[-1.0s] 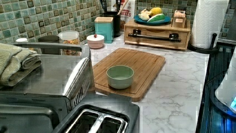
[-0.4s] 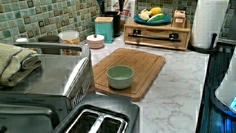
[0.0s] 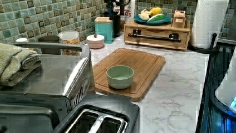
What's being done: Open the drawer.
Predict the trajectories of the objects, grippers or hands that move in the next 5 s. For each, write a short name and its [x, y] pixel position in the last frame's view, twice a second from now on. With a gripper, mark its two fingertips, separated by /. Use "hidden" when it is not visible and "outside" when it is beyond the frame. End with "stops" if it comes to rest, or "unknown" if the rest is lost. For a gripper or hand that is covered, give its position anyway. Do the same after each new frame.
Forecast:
wooden drawer with black handle: [157, 34] [157, 34] [157, 34] [157, 34] [157, 34] [157, 34] [157, 34] [157, 34] [157, 34] [156, 36] [153, 43]
black robot gripper: [112, 19]/[122, 14] [129, 26]/[133, 19] [132, 23]/[136, 16] [138, 29]/[141, 21] [144, 37]/[146, 29] [149, 44]/[150, 35] [149, 47]/[151, 38] [149, 48]/[151, 39] [149, 48]/[152, 40] [148, 51]/[151, 43] [142, 61]/[146, 52]

